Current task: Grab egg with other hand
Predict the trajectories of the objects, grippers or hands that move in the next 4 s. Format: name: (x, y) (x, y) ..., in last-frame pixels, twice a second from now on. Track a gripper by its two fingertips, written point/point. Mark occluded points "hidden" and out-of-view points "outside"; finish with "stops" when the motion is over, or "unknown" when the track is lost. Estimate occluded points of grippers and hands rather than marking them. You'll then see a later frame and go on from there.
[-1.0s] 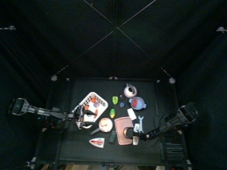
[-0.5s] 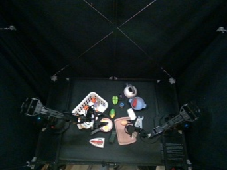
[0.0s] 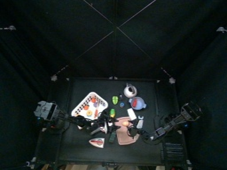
robot's left gripper: (118, 121)/(119, 128) (120, 124)/(120, 131) (122, 121)/(123, 128) (124, 121)/(125, 128) stops

